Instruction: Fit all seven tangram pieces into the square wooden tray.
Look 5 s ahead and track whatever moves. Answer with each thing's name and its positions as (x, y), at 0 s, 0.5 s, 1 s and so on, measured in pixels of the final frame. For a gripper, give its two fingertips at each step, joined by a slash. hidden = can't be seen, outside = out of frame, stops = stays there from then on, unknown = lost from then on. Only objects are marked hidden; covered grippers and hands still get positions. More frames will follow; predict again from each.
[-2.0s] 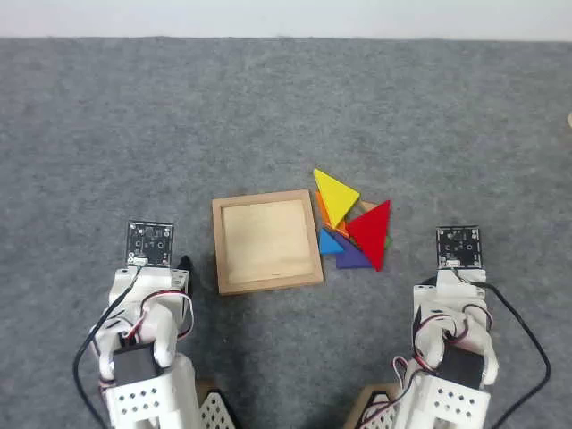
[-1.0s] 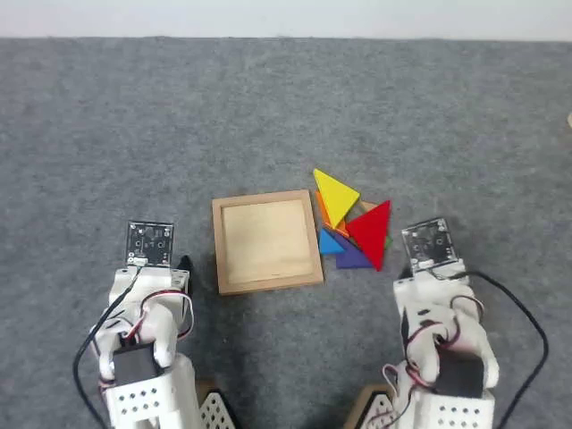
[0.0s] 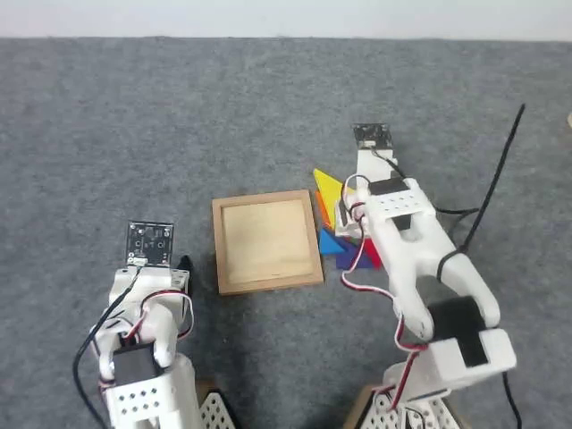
large red triangle: (372, 232) (399, 223) (405, 220) (412, 217) (418, 214) (400, 211) (383, 207) (346, 211) (282, 227) hidden hidden
right gripper: (364, 223)/(388, 219) (388, 223)/(412, 222) (394, 219)/(417, 218) (399, 215)/(422, 215) (405, 211)/(426, 212) (387, 207)/(409, 206) (370, 204)/(391, 200) (333, 209)/(354, 202) (268, 226)/(288, 217) (269, 230)/(283, 214) (269, 230)/(273, 210)

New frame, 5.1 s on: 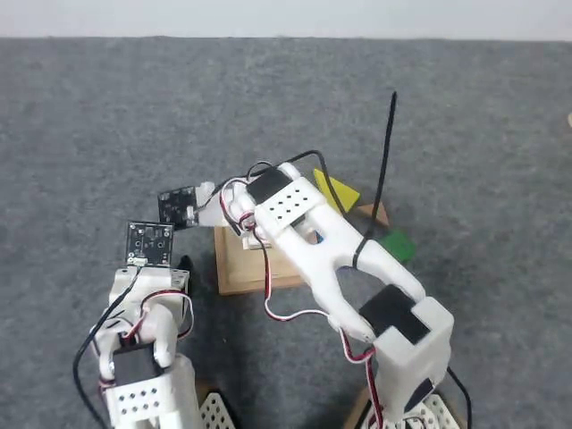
large yellow triangle: (336, 197) (336, 197) (336, 197) (336, 197) (333, 196) (322, 189) hidden hidden (320, 176) (321, 174) (327, 173)
right gripper: (269, 230)/(271, 209) (271, 233)/(266, 210) (283, 226)/(281, 199) (335, 200)/(354, 180) (326, 204)/(347, 186) (316, 194)/(341, 182) (305, 198)/(329, 187) (309, 194)/(331, 182) (315, 189)/(335, 174) (317, 187)/(335, 172) (323, 187)/(340, 171)

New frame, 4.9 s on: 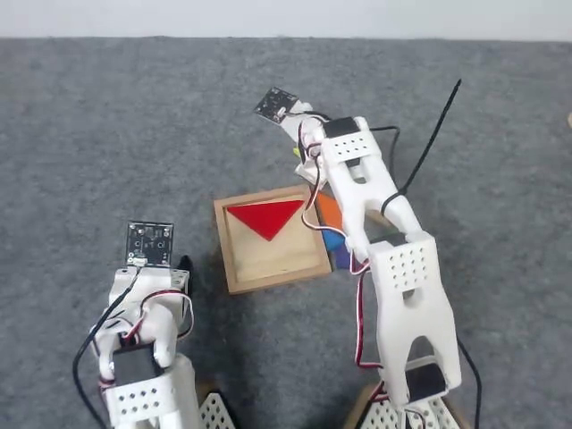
large yellow triangle: (322, 172) (346, 179) (370, 186) (394, 193) (400, 195) (402, 196) (403, 200) stops
small tan triangle: (376, 213) (379, 216) (382, 219) stops
right gripper: (319, 186)/(335, 170) (340, 191)/(359, 176) (361, 196)/(383, 182) (382, 201)/(407, 189) (382, 204)/(407, 189) (384, 201)/(410, 188) (395, 198)/(420, 187) (402, 194)/(426, 183) (404, 189)/(428, 179) (405, 184)/(429, 175) (405, 191)/(431, 182)

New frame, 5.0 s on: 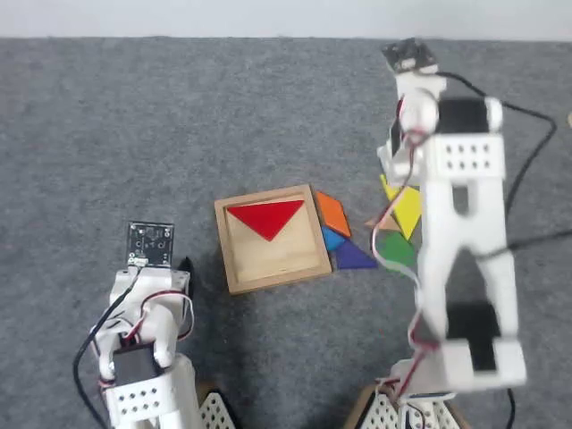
left gripper: (158, 259)/(187, 258) (162, 273)/(190, 273) stops
right gripper: (405, 191)/(431, 182) (395, 223)/(420, 216) (391, 219)/(416, 210) (391, 220)/(416, 209) (399, 214)/(422, 203) (399, 211)/(422, 200) (395, 210)/(418, 199) (391, 208)/(415, 197) (388, 218)/(415, 205) (396, 218)/(421, 205) (395, 216)/(418, 202)

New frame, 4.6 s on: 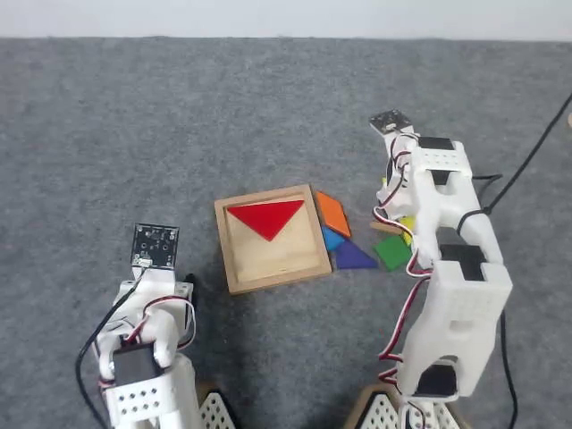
large yellow triangle: (410, 208) (407, 207) (403, 206) (401, 205) (403, 208) (405, 211) (404, 213) (402, 213) (397, 204) (392, 198) (393, 197)
small tan triangle: (386, 228) (385, 228) (385, 229) (384, 229) (384, 229) (381, 230) (377, 230) stops
right gripper: (399, 217)/(423, 205) (394, 215)/(417, 202) (388, 213)/(412, 199) (385, 212)/(408, 197) (388, 212)/(411, 198) (390, 216)/(413, 202) (391, 225)/(415, 208) (392, 230)/(416, 212) (393, 221)/(416, 206) (391, 212)/(413, 198) (385, 206)/(406, 190)

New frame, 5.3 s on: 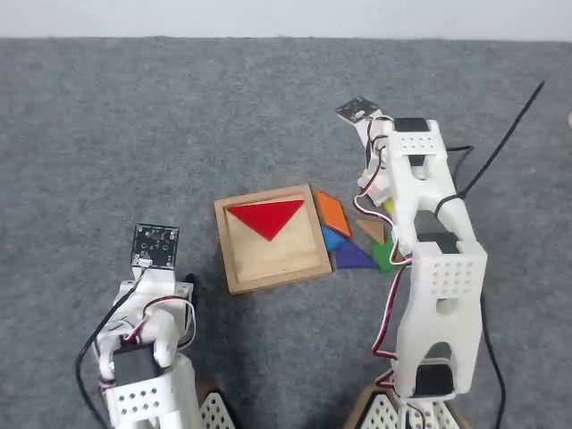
large yellow triangle: (393, 196) (398, 199) (399, 202) (402, 204) (406, 205) (408, 206) (401, 198) (337, 205) (282, 226) (258, 239) (250, 245)
right gripper: (383, 204)/(405, 188) (388, 206)/(409, 192) (388, 207)/(410, 195) (389, 209)/(413, 197) (393, 211)/(416, 198) (393, 218)/(418, 201) (385, 208)/(410, 193) (322, 212)/(346, 196) (268, 230)/(291, 215) (246, 240)/(268, 227) (238, 246)/(260, 235)

